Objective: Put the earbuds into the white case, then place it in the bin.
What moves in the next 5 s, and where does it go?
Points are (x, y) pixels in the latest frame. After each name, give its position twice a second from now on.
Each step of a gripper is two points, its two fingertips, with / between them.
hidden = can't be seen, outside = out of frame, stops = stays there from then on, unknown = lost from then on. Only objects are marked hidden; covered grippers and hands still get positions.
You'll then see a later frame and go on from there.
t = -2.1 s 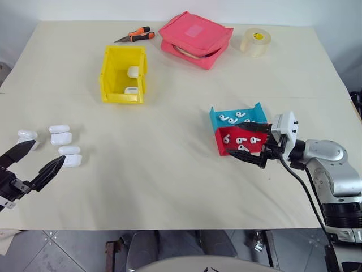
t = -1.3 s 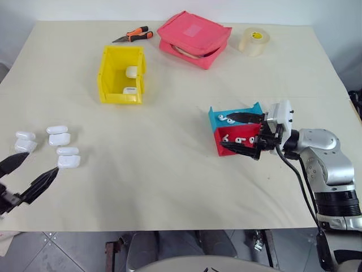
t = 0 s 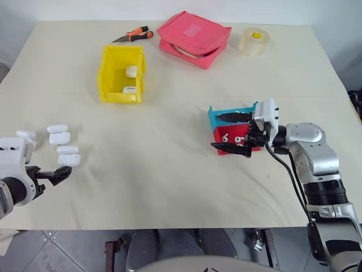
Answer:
white earbud case: (58, 134) (60, 133) (65, 131) (69, 129) (68, 129) (66, 126) (64, 126) hidden hidden hidden (56, 130)
white earbud case: (68, 156) (69, 154) (71, 150) (74, 147) (69, 144) (64, 145) (63, 145) hidden hidden hidden (61, 161)
white earbud: (242, 147) (242, 147) hidden (248, 148) (248, 148) (248, 148) (248, 148) (249, 149) (247, 148) (245, 148) (243, 147)
blue tray: (237, 116) (238, 116) (241, 116) (243, 117) (243, 117) (243, 117) (243, 117) (246, 118) (243, 117) (240, 116) (239, 115)
left gripper: (41, 148)/(71, 168) (48, 149)/(80, 164) (53, 148)/(84, 160) (58, 148)/(86, 156) (60, 149)/(80, 155) (61, 154)/(82, 160) (70, 149)/(101, 158) (81, 134)/(112, 140) (74, 128)/(104, 134) (61, 134)/(92, 140) (54, 146)/(85, 153)

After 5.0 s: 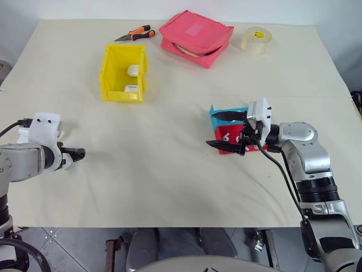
white earbud case: (56, 130) (54, 129) (51, 129) (51, 130) (50, 131) (53, 130) (93, 114) (149, 98) (178, 121) (186, 140) (186, 149)
white earbud case: (61, 161) (56, 162) (54, 162) (54, 163) (53, 163) (54, 163) hidden hidden (62, 157) (62, 157) (65, 155)
white earbud: hidden hidden (239, 112) (239, 111) (238, 111) (238, 111) (240, 112) (244, 113) (245, 113) (246, 113) (248, 114)
blue tray: (239, 115) (238, 115) (238, 115) (237, 114) (236, 114) (236, 114) (238, 115) (241, 116) (243, 116) (244, 116) (246, 117)
left gripper: (54, 146)/(85, 153) (44, 131)/(74, 141) (38, 122)/(66, 133) (40, 121)/(67, 134) (42, 122)/(67, 138) (47, 124)/(67, 137) (88, 110)/(105, 127) (146, 94)/(161, 119) (175, 113)/(184, 143) (183, 132)/(189, 160) (183, 139)/(190, 169)
right gripper: (211, 115)/(206, 142) (211, 115)/(206, 142) (211, 115)/(206, 142) (211, 115)/(206, 141) (212, 115)/(206, 141) (214, 114)/(207, 141) (221, 115)/(212, 142) (234, 120)/(221, 145) (257, 134)/(240, 155) (270, 146)/(258, 159) (260, 146)/(251, 159)

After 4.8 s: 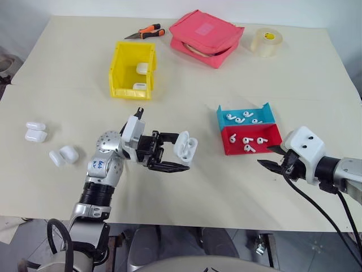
white earbud case: (186, 148) (186, 151) (186, 150) (186, 149) (187, 149) (187, 148) (186, 148) (187, 142) (186, 141) (185, 140) (191, 139)
white earbud: (249, 148) (251, 149) (248, 146) (248, 145) (247, 144) (244, 144) hidden (206, 121) (190, 126) (185, 125) (193, 126)
left gripper: (183, 138)/(189, 168) (183, 141)/(190, 171) (184, 140)/(192, 170) (185, 139)/(192, 169) (185, 138)/(192, 168) (185, 138)/(192, 168) (185, 137)/(192, 167) (185, 134)/(191, 161) (186, 131)/(192, 159) (185, 130)/(192, 158) (190, 130)/(197, 157)
right gripper: (267, 147)/(257, 160) (249, 145)/(240, 158) (251, 143)/(245, 155) (250, 142)/(243, 153) (249, 141)/(241, 152) (245, 141)/(239, 148) (239, 133)/(236, 138) (212, 119)/(208, 128) (189, 121)/(184, 130) (184, 120)/(180, 129) (193, 121)/(188, 130)

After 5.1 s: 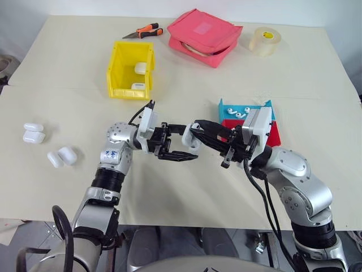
white earbud case: (192, 139) (194, 139) (192, 137) (189, 130) (191, 125) (187, 118) (187, 118) (187, 118) (182, 119) (179, 118) (179, 119)
white earbud: (195, 126) (201, 131) (197, 129) (195, 124) (197, 118) (193, 113) (193, 113) (193, 113) (188, 113) (184, 112) (184, 113)
left gripper: (191, 130)/(198, 157) (194, 129)/(201, 157) (191, 128)/(198, 155) (189, 121)/(196, 148) (190, 117)/(199, 143) (186, 112)/(196, 137) (186, 112)/(196, 137) (186, 112)/(196, 137) (181, 113)/(191, 137) (178, 112)/(188, 137) (177, 113)/(188, 137)
right gripper: (195, 121)/(190, 130) (201, 126)/(197, 135) (196, 125)/(193, 134) (196, 119)/(191, 137) (240, 117)/(230, 133) (288, 159)/(275, 171) (282, 138)/(269, 151) (276, 118)/(263, 132) (263, 99)/(252, 112) (250, 98)/(242, 108) (247, 101)/(240, 110)

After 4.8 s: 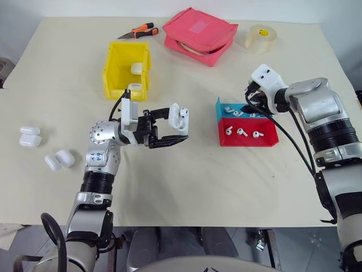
white earbud case: (179, 118) (178, 120) (178, 121) (179, 121) (181, 120) (183, 119) (186, 117) (188, 121) (193, 126) (193, 124) (192, 123)
white earbud: (184, 112) (183, 113) (183, 115) (184, 115) (186, 114) (189, 113) (191, 112) hidden (199, 121) (198, 119) (197, 117)
white earbud: hidden hidden (242, 108) (230, 104) (212, 99) (200, 100) (192, 106) (190, 116) (192, 128) (194, 126) (194, 125)
left gripper: (178, 112)/(188, 137) (177, 113)/(188, 138) (177, 115)/(188, 139) (178, 115)/(189, 139) (180, 114)/(190, 138) (183, 112)/(192, 137) (185, 110)/(194, 136) (188, 113)/(196, 139) (193, 118)/(199, 145) (192, 116)/(198, 143) (191, 115)/(197, 141)
right gripper: (248, 100)/(240, 109) (245, 102)/(239, 110) (243, 104)/(238, 110) (231, 101)/(227, 107) (213, 96)/(209, 102) (202, 97)/(197, 103) (194, 104)/(189, 108) (192, 114)/(186, 119) (194, 125)/(188, 131) (196, 123)/(190, 129) (196, 122)/(190, 128)

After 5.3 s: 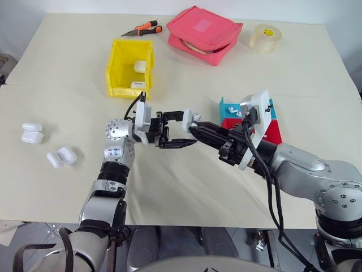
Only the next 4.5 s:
white earbud case: (192, 123) (188, 118) (187, 118) (187, 120) (189, 120) (192, 121) (172, 90) (144, 61) (135, 72) (138, 71)
white earbud case: (62, 157) (62, 157) (64, 156) (66, 154) stops
red tray: (251, 133) (251, 133) (253, 133) (256, 134) stops
blue tray: (248, 110) (248, 110) (249, 111) (252, 111) stops
left gripper: (191, 115)/(197, 141) (186, 111)/(195, 136) (186, 111)/(193, 137) (186, 113)/(191, 137) (189, 112)/(191, 136) (191, 110)/(192, 134) (168, 83)/(176, 103) (136, 55)/(154, 71) (122, 57)/(145, 74) (104, 71)/(126, 92)
right gripper: (196, 122)/(189, 129) (201, 120)/(191, 129) (220, 125)/(209, 135) (239, 131)/(229, 140) (228, 127)/(221, 134) (217, 124)/(213, 128) (226, 112)/(217, 124) (234, 97)/(219, 120) (231, 100)/(216, 124) (235, 116)/(225, 140)

